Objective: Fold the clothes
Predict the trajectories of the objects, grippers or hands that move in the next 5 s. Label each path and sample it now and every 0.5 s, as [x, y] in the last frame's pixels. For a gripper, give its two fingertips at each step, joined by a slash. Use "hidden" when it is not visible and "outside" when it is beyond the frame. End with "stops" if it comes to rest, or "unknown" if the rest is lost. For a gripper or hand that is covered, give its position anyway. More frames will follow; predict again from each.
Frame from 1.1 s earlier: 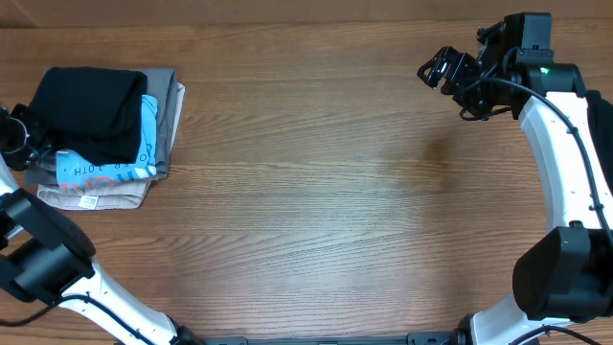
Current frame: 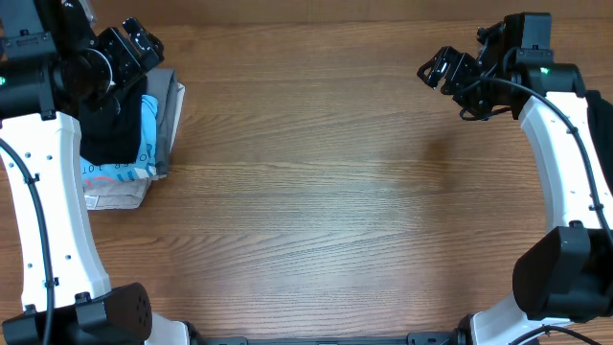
robot's right gripper: [419, 76]/[455, 97] [419, 76]/[455, 97] [420, 74]/[456, 95] [438, 87]/[487, 85] [473, 250]/[532, 222] [453, 210]/[511, 192] [435, 194]/[486, 182] [426, 198]/[474, 189] [422, 203]/[473, 190] stops

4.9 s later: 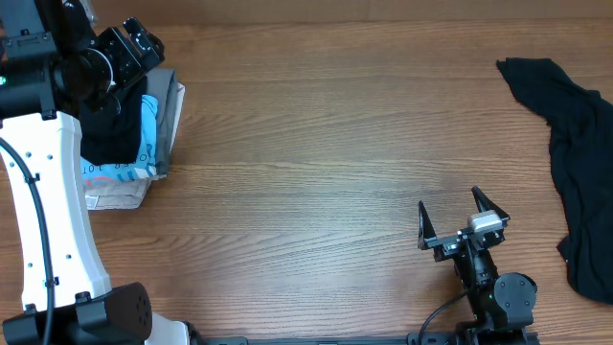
robot's left gripper: [119, 83]/[159, 47] [118, 82]/[158, 47] [59, 115]/[117, 83] [121, 223]/[170, 199] [162, 238]/[204, 220] [168, 208]/[209, 199] [167, 209]/[213, 203] stops

